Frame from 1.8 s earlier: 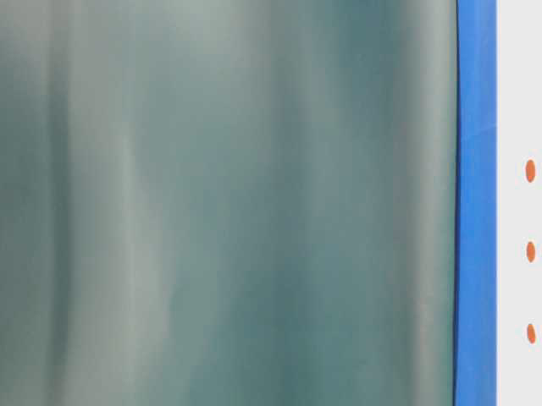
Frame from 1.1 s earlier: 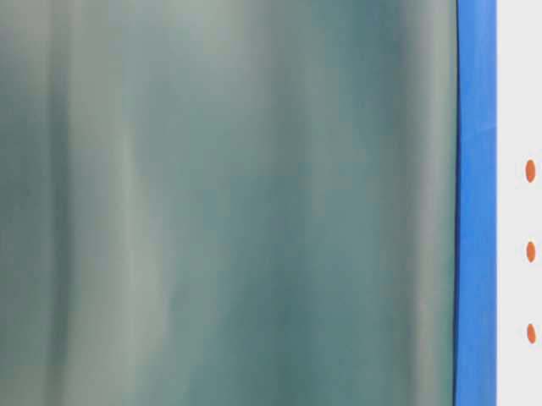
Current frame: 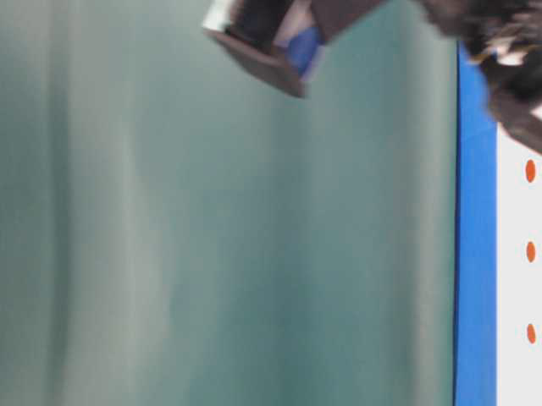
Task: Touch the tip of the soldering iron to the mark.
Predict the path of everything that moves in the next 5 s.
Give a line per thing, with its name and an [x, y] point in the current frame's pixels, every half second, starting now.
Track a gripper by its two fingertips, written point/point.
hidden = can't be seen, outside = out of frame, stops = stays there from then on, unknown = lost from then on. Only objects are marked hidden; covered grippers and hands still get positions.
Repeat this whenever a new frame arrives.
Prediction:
red-handled soldering iron: hidden hidden hidden hidden [304, 217] [319, 204] [343, 192] [365, 179] [390, 160] [406, 149] [404, 152]
black robot gripper: outside outside outside outside [340, 171]/[339, 183] [349, 165]/[346, 175] [363, 162]/[360, 170] [380, 151]/[376, 157] [403, 129]/[398, 136] [418, 115]/[413, 123] [415, 119]/[410, 127]

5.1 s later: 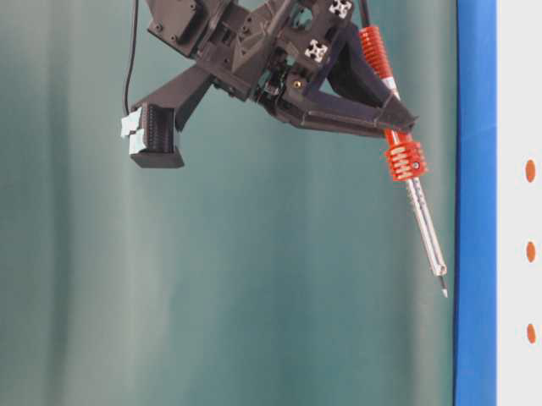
red-handled soldering iron: [403, 153] [439, 183] [490, 199] [493, 197] [494, 197] [494, 197] [475, 195] [428, 190] [381, 185] [385, 164] [395, 101]
black robot gripper: [415, 119]/[410, 128] [450, 150]/[445, 158] [503, 163]/[497, 173] [506, 162]/[500, 173] [507, 162]/[501, 173] [507, 162]/[501, 173] [488, 160]/[483, 171] [441, 156]/[436, 166] [395, 152]/[390, 161] [397, 129]/[393, 139] [406, 64]/[402, 74]

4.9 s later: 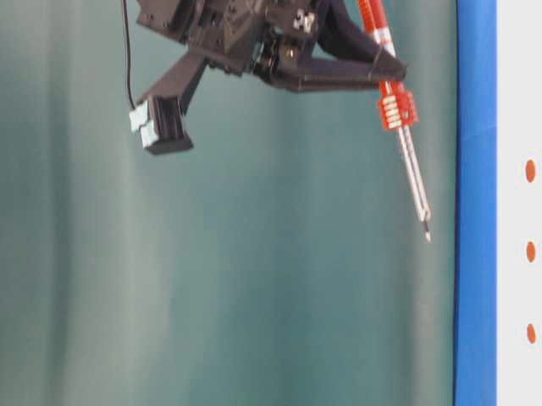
red-handled soldering iron: [395, 103] [395, 91] [419, 98] [444, 104] [473, 111] [498, 118] [498, 116] [491, 115] [455, 117] [418, 118] [388, 114]
black robot gripper: [406, 66]/[402, 76] [406, 55]/[402, 65] [431, 61]/[426, 71] [455, 67]/[451, 78] [484, 74]/[480, 84] [512, 79]/[508, 90] [512, 77]/[509, 88] [504, 76]/[501, 87] [468, 78]/[464, 89] [431, 81]/[428, 91] [401, 78]/[397, 87]

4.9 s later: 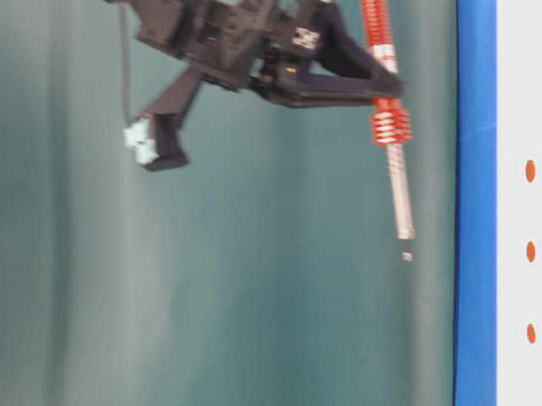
red-handled soldering iron: [390, 119] [379, 96] [370, 51] [378, 11] [408, 20] [451, 28] [492, 33] [496, 32] [497, 31] [497, 31] [479, 33]
black robot gripper: [403, 83]/[400, 92] [392, 60]/[389, 69] [385, 47]/[382, 56] outside [423, 0]/[420, 4] [458, 0]/[455, 5] [504, 0]/[501, 6] [508, 0]/[505, 4] [509, 0]/[506, 3] [509, 0]/[506, 3] [491, 0]/[488, 5]

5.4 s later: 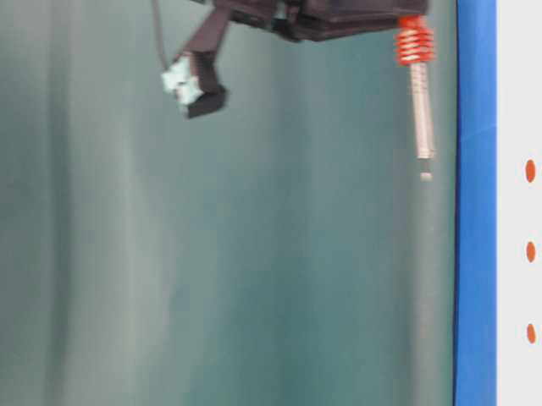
red-handled soldering iron: [415, 39] [371, 41] [380, 18] [413, 4] [463, 8] [476, 143] hidden hidden hidden hidden hidden
black robot gripper: [428, 2]/[424, 11] [388, 3]/[384, 13] outside outside outside [510, 92]/[502, 102] outside outside outside outside outside

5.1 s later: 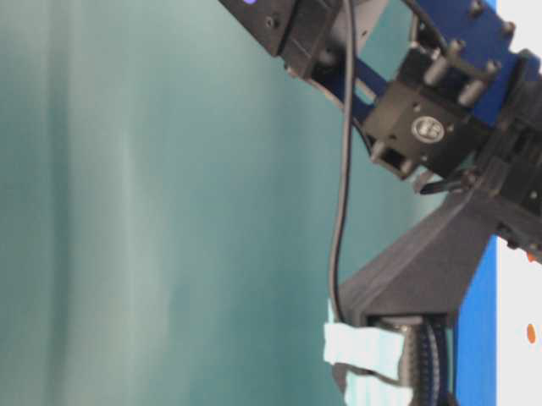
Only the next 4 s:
black robot gripper: outside outside [532, 264]/[504, 266] [482, 247]/[467, 252] outside outside outside outside outside

